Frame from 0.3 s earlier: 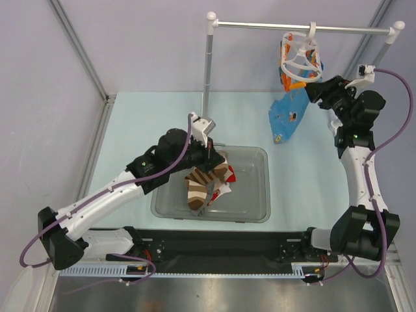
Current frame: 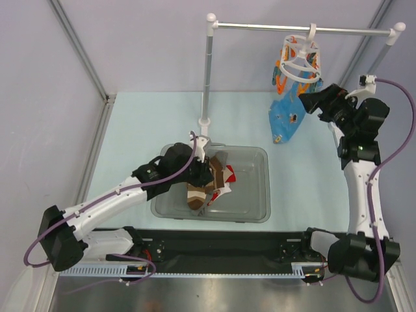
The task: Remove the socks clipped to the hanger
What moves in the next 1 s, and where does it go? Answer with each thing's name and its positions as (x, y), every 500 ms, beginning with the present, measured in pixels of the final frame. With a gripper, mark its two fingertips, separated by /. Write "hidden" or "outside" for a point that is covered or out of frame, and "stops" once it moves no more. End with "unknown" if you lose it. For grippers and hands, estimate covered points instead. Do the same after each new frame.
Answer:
robot's left gripper: (209, 176)/(213, 178) (194, 156)/(214, 166) (164, 137)/(186, 142)
robot's right gripper: (302, 95)/(318, 101) (281, 125)/(298, 133) (283, 149)/(303, 155)

